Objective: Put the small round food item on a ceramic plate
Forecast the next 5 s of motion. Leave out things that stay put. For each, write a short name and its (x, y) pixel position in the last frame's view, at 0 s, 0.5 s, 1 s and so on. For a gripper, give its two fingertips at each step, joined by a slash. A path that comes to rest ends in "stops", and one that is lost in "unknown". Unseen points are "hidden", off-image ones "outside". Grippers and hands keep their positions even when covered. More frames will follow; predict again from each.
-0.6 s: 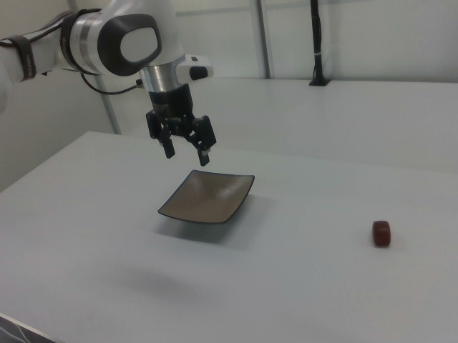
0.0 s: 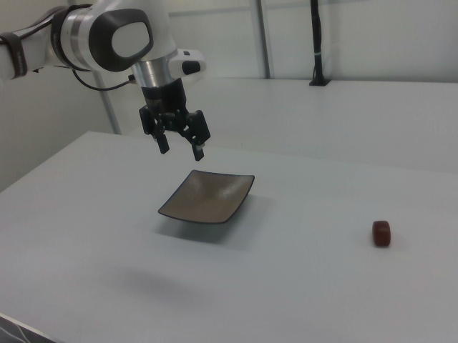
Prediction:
gripper: (200, 159)/(168, 153) (202, 159)/(170, 153) (224, 149)/(190, 150) (270, 153)/(233, 163) (304, 174)/(269, 188) (342, 206)/(308, 221) (369, 208)/(336, 224) (386, 213)/(354, 230) (398, 218)/(366, 235) (393, 226)/(382, 232) (390, 224)/(382, 228)

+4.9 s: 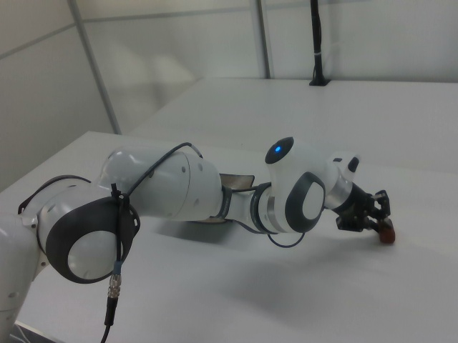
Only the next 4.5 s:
small round reddish-brown food item: (386, 231) (339, 216) (292, 201) (250, 190) (230, 195) (219, 202) (217, 206) stops
gripper: (390, 226)/(383, 230) (377, 206)/(369, 211) (322, 197)/(313, 200) (251, 186)/(242, 187) (230, 191)/(221, 192) (236, 191)/(212, 194) (231, 192)/(204, 194) (187, 181)/(155, 181) (173, 196)/(141, 193) (176, 192)/(145, 187)

